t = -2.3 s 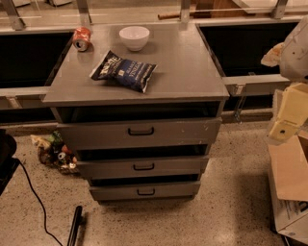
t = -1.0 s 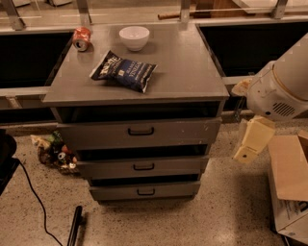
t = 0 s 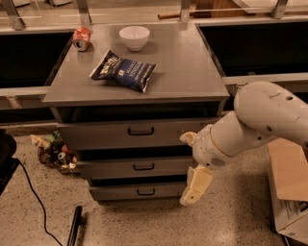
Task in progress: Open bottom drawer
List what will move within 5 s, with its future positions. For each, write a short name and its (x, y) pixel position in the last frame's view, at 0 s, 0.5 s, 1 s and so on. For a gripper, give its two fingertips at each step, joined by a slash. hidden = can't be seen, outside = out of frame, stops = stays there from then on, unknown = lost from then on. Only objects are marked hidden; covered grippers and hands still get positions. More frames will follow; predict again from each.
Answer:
robot gripper with yellow fingers: (181, 138)/(185, 203) (180, 146)/(186, 210) (178, 170)/(187, 230) (177, 175)/(187, 232) (176, 180)/(187, 235) (174, 184)/(187, 235) (170, 184)/(185, 230) (171, 184)/(185, 230) (171, 185)/(184, 230) (171, 187)/(183, 228) (171, 187)/(182, 228)

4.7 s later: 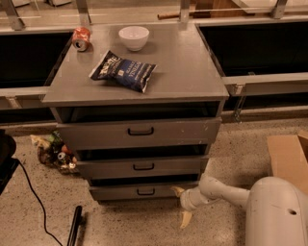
gray drawer with black handle: (145, 190) (145, 190) (145, 190) (145, 190) (145, 190) (145, 191) (145, 193) (145, 197) (145, 200) stops
robot gripper with yellow fingers: (171, 187)/(182, 228) (170, 186)/(181, 226) (169, 182)/(180, 220) (167, 178)/(176, 216) (166, 176)/(173, 211) (162, 181)/(167, 209) (162, 185)/(165, 204) (161, 197)/(163, 207) (160, 206)/(162, 213) (160, 204)/(162, 214) (157, 197)/(163, 217)

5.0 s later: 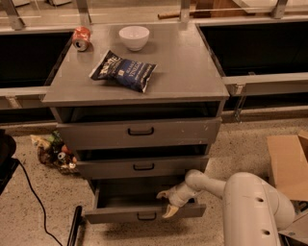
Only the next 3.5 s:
robot gripper with yellow fingers: (157, 197)/(163, 217) (157, 190)/(170, 225) (157, 193)/(171, 230) (158, 203)/(167, 231) (159, 209)/(164, 225) (160, 214)/(165, 230) (160, 215)/(170, 237) (157, 216)/(177, 244)

